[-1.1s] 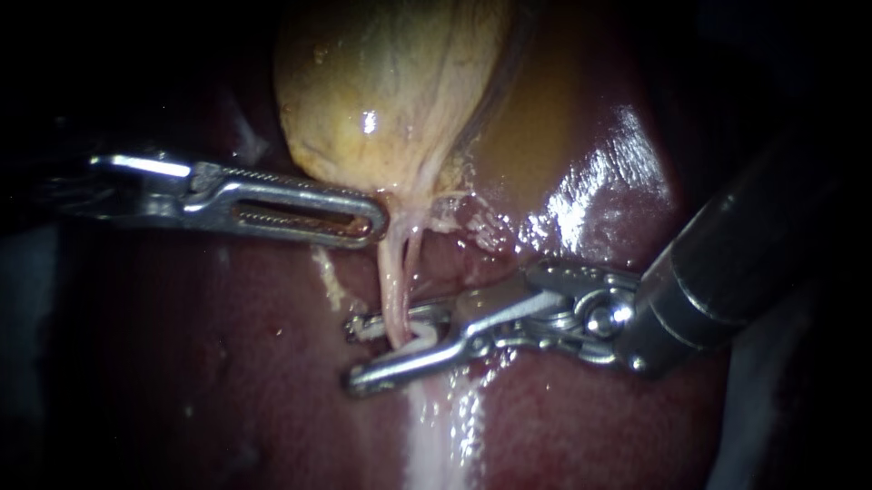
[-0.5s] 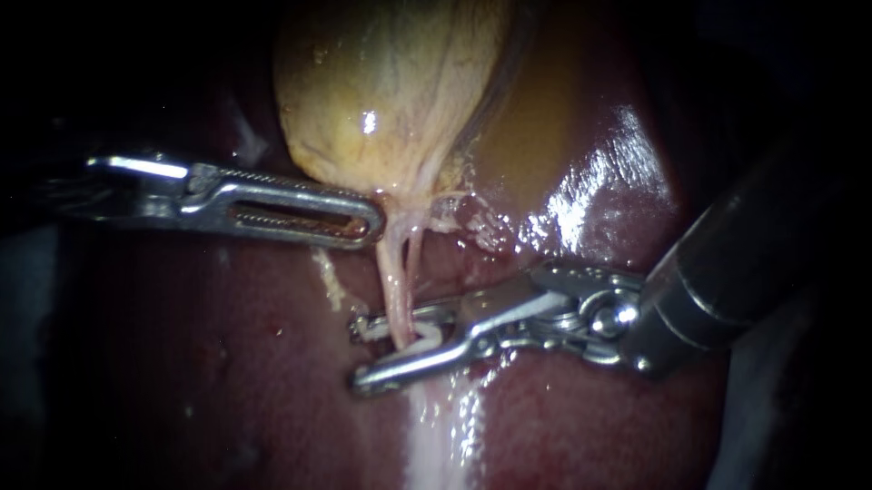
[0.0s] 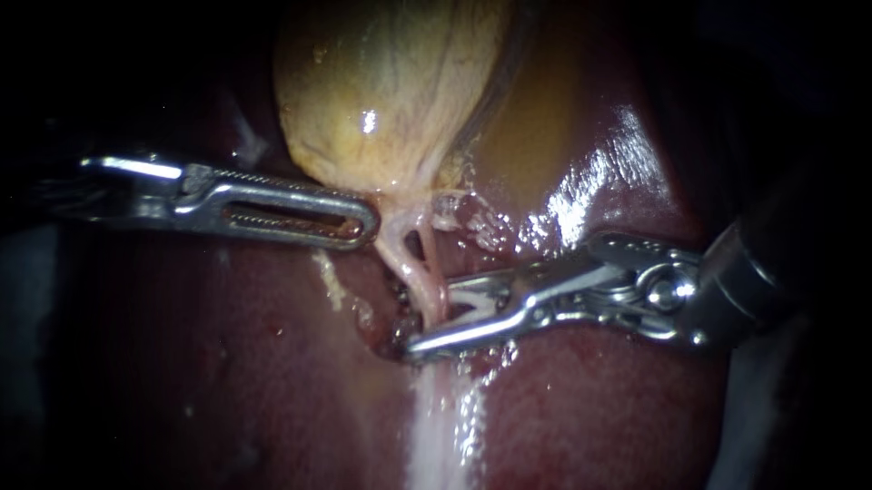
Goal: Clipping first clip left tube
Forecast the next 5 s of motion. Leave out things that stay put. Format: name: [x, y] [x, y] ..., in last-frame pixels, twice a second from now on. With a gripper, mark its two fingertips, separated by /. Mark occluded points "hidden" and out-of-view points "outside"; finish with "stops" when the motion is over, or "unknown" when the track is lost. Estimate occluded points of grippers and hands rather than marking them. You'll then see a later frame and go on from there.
white surgical clip: [452, 309] [492, 295] [498, 286] [482, 283] [473, 287] [452, 293] [427, 305] [410, 305] [404, 314] [397, 333] [389, 347]
pale pink duct: [420, 287] [409, 292] [401, 293] [393, 292] [378, 290] [375, 289] [369, 287] stops
left gripper: [377, 219]/[375, 227] [375, 219]/[373, 227] [368, 218]/[366, 227] [354, 215]/[351, 224] [329, 209]/[327, 218] [329, 211]/[326, 221] [332, 213]/[329, 222] [335, 216]/[332, 225] [335, 218]/[332, 227] [338, 217]/[335, 226] [345, 215]/[342, 224]
right gripper: [403, 291]/[405, 351] [443, 277]/[442, 336] [448, 266]/[445, 325] [430, 261]/[427, 321] [421, 265]/[416, 327] [405, 270]/[397, 333] [384, 279]/[373, 343] [370, 281]/[357, 344] [364, 292]/[351, 355] [352, 312]/[343, 373] [342, 326]/[336, 389]

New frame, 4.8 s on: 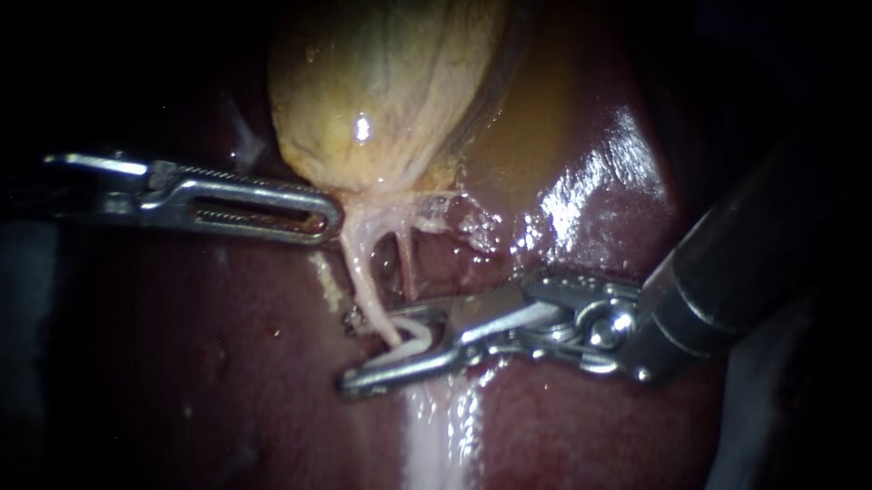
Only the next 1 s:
white surgical clip: [392, 343] [385, 354] [378, 365]
right gripper: [346, 320]/[339, 385] [336, 335]/[332, 396] [326, 350]/[324, 406]

